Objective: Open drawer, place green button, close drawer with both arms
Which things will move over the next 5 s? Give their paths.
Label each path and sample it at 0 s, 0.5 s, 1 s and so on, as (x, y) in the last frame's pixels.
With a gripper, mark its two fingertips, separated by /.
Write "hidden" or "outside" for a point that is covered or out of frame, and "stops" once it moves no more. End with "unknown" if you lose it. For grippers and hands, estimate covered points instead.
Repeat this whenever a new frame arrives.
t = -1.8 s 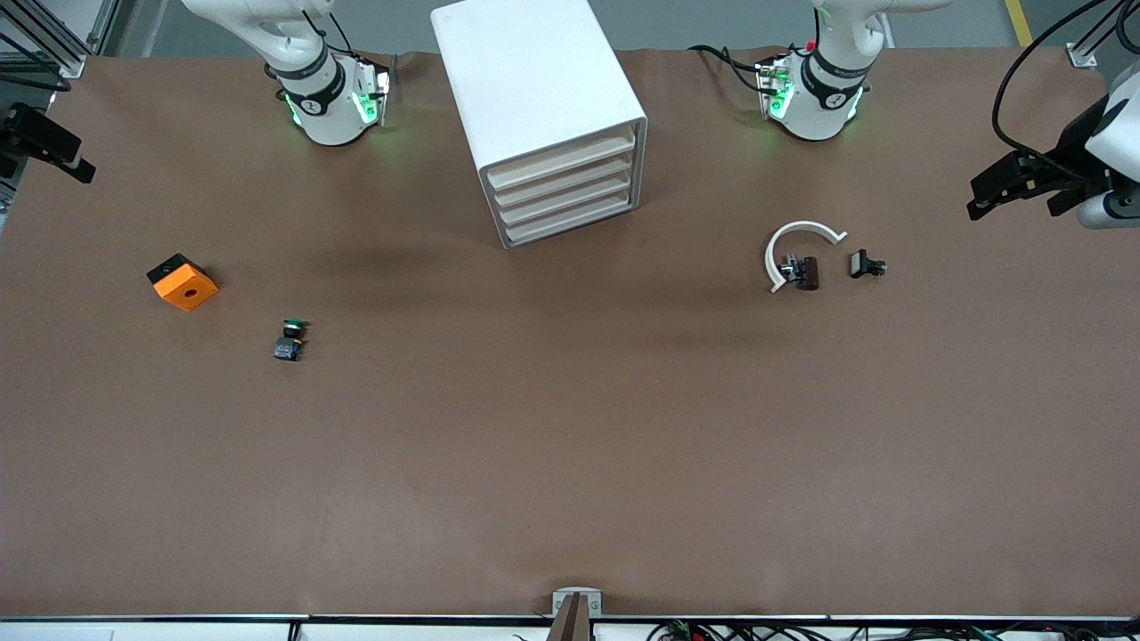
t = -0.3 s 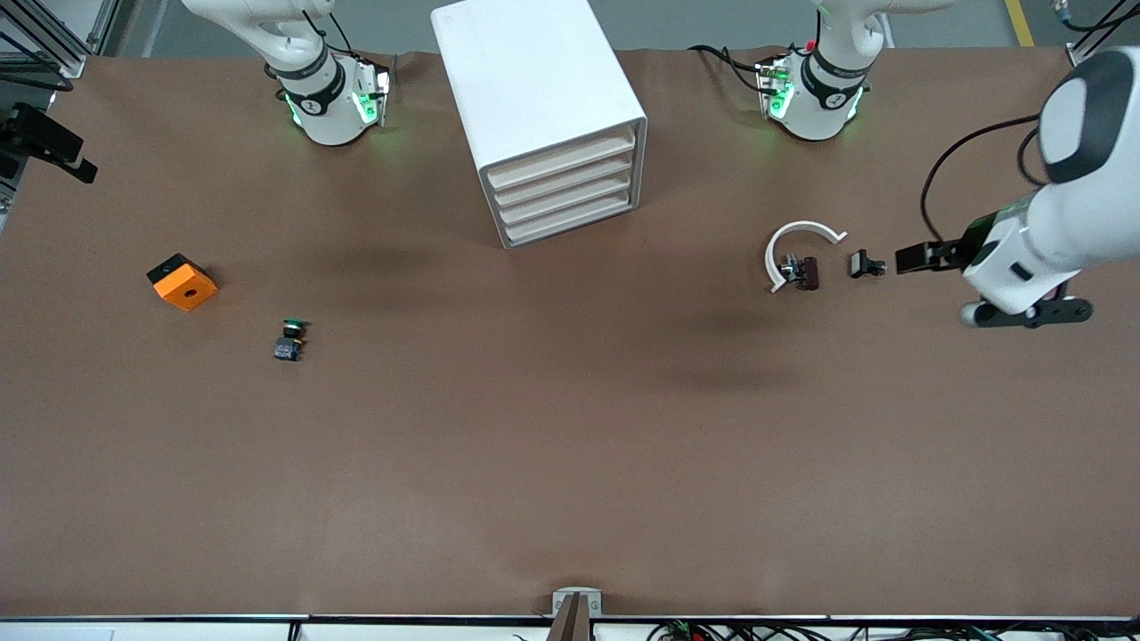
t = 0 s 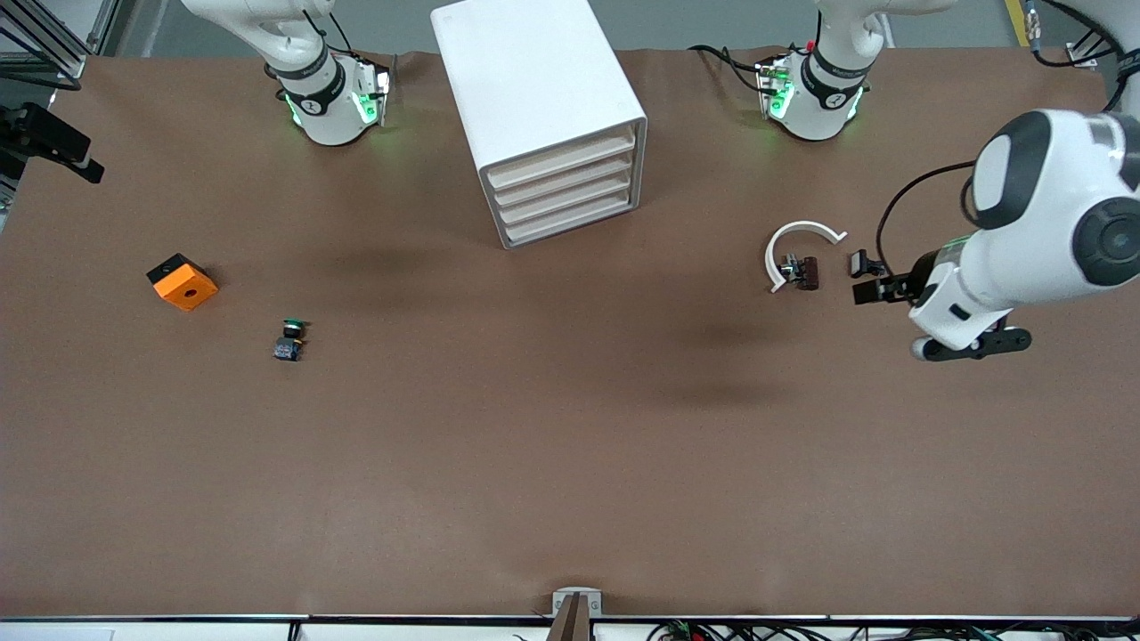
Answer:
robot's left gripper: (859, 297)/(918, 288) (774, 330)/(825, 312) (720, 316)/(762, 287) (699, 299)/(730, 262) (703, 262)/(729, 223) (689, 249)/(706, 212) (672, 238)/(685, 204) (654, 228)/(664, 195) (639, 219)/(648, 187) (629, 221)/(637, 189) (620, 225)/(628, 193)
robot's right gripper: (24, 173)/(98, 176) (25, 173)/(99, 176) (24, 172)/(98, 176) (22, 172)/(96, 176) (21, 173)/(95, 177) (20, 172)/(94, 177) (18, 180)/(91, 186) (19, 205)/(88, 213) (34, 240)/(102, 246) (38, 246)/(105, 252) (52, 247)/(117, 255)

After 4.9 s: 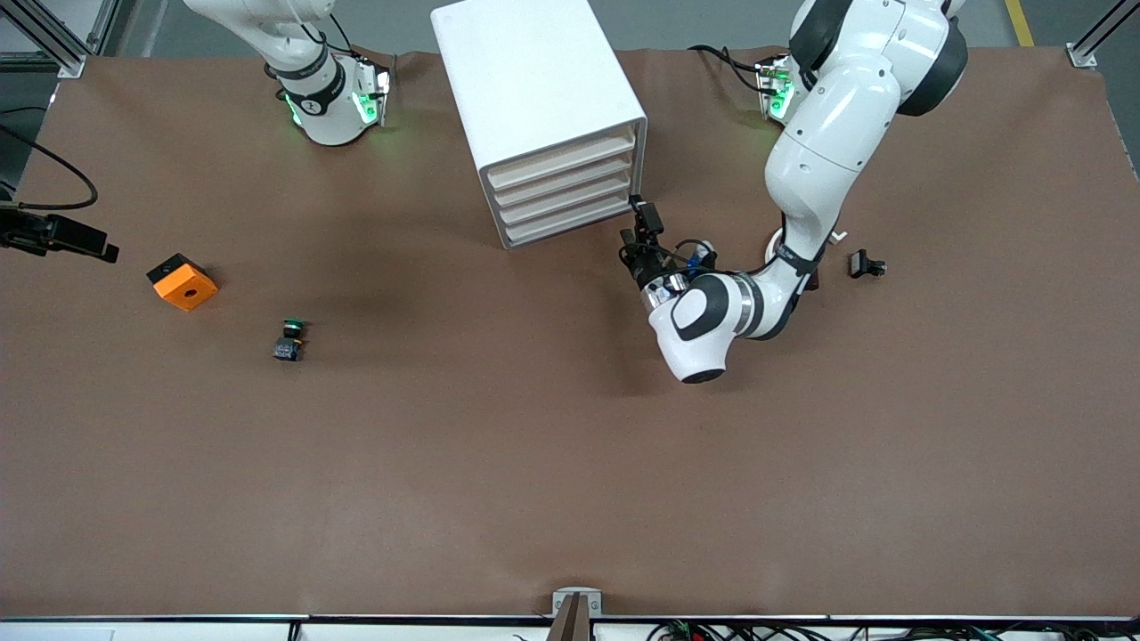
green push button: (290, 340) (290, 340) (290, 340) (290, 340) (290, 340) (290, 340) (290, 340) (289, 340) (284, 340) (273, 334) (302, 319)
white drawer: (550, 160) (550, 160) (550, 160) (550, 160) (550, 160) (550, 160) (550, 160) (550, 160) (551, 162) (558, 177) (564, 192)
robot's left gripper: (623, 227)/(631, 195) (610, 216)/(617, 185) (602, 199)/(606, 178) (599, 194)/(602, 173) (599, 189)/(601, 176) (599, 189)/(601, 177) (598, 186)/(600, 175) (598, 181)/(599, 176) (600, 183)/(600, 179) (608, 201)/(609, 196) (617, 220)/(618, 214)
robot's right gripper: (48, 248)/(113, 255) (79, 257)/(139, 267) (144, 275)/(198, 285) (195, 300)/(245, 306) (228, 315)/(274, 321) (245, 328)/(290, 334) (256, 337)/(299, 344) (262, 337)/(299, 343) (274, 339)/(293, 343) (259, 333)/(278, 337) (260, 320)/(279, 330)

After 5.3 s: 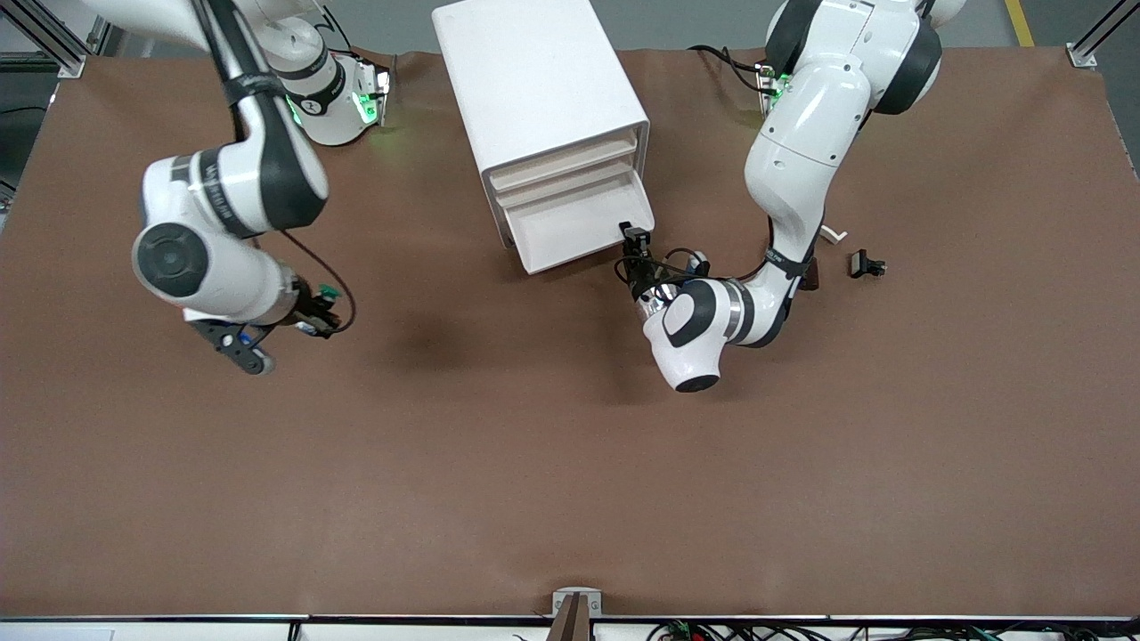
green push button: (319, 310) (414, 280) (476, 252) (528, 247) (572, 242) (590, 236) (602, 242) stops
white drawer: (568, 201) (572, 209) (576, 218) stops
robot's left gripper: (621, 228)/(622, 223) (624, 237)/(625, 231) (630, 247)/(631, 241) (634, 254)/(634, 247) (638, 274)/(640, 247) (638, 280)/(640, 246) (637, 281)/(639, 247) (635, 281)/(638, 245) (637, 282)/(640, 245) (637, 282)/(642, 243) (640, 283)/(650, 241)
robot's right gripper: (316, 303)/(334, 318) (412, 272)/(424, 293) (475, 239)/(482, 261) (542, 230)/(545, 251) (578, 233)/(580, 253) (591, 229)/(592, 248) (602, 234)/(603, 253) stops

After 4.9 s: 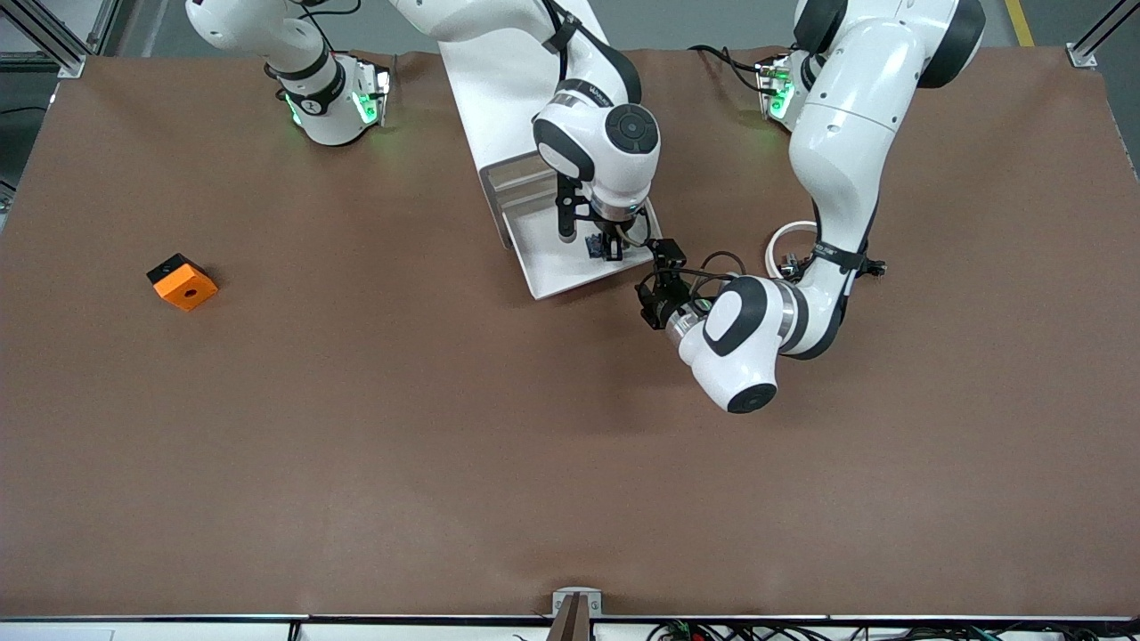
robot's left gripper: (638, 283)/(647, 241) (654, 287)/(672, 243) (683, 292)/(716, 253) (735, 311)/(779, 286) (775, 348)/(822, 328) (848, 357)/(901, 349) (913, 350)/(970, 347) (957, 325)/(1020, 325) (984, 294)/(1054, 294) (978, 261)/(1054, 265) (928, 286)/(998, 288)
robot's right gripper: (605, 237)/(606, 256) (602, 235)/(603, 254) (601, 235)/(602, 254) (601, 234)/(602, 253) (598, 221)/(604, 256) (591, 216)/(602, 259) (578, 221)/(597, 264) (510, 244)/(546, 285) (359, 260)/(414, 295) (195, 266)/(264, 286) (75, 277)/(149, 283)

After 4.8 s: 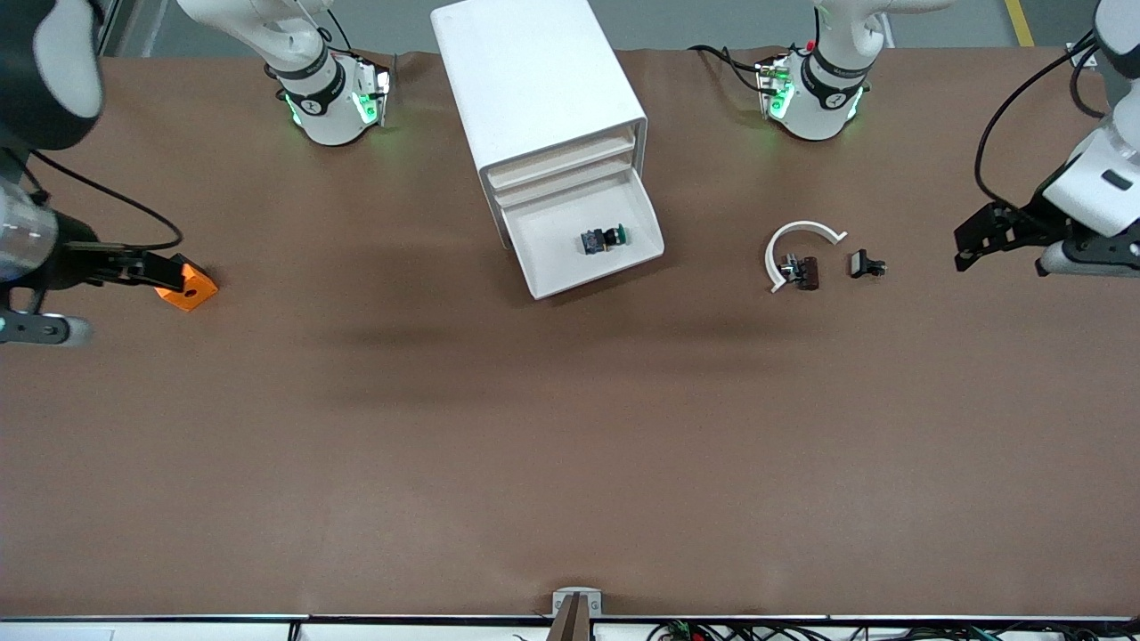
white drawer: (579, 224) (579, 224) (579, 224) (579, 224) (579, 224) (579, 224) (574, 219) (569, 208) (565, 197) (560, 185) (556, 176)
robot's left gripper: (962, 265)/(1036, 269) (800, 302)/(859, 301) (680, 313)/(730, 306) (636, 312)/(682, 302) (595, 289)/(640, 279) (585, 284)/(629, 272) (579, 280)/(623, 268) (575, 276)/(618, 262) (563, 258)/(605, 242) (553, 234)/(594, 217) (548, 230)/(589, 213)
robot's right gripper: (109, 278)/(183, 284) (63, 277)/(136, 282) (67, 278)/(140, 283) (54, 273)/(129, 276) (21, 235)/(97, 239) (1, 209)/(76, 213) (14, 198)/(88, 201) (13, 188)/(85, 192) (25, 186)/(98, 189) stops

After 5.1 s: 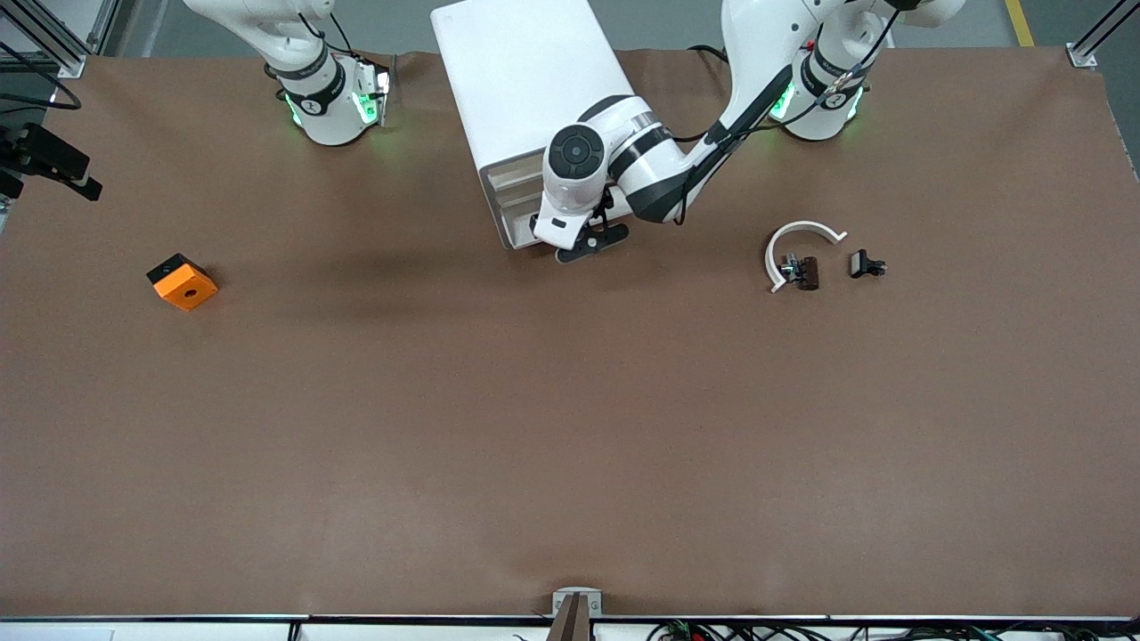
robot's left gripper: (548, 232)/(590, 214) (551, 238)/(595, 224) (553, 242)/(596, 229) (550, 237)/(592, 224) (540, 228)/(582, 212) (535, 223)/(576, 206) (527, 226)/(569, 208) (558, 269)/(600, 250) (637, 311)/(684, 292) (787, 328)/(838, 312) (920, 306)/(977, 300)

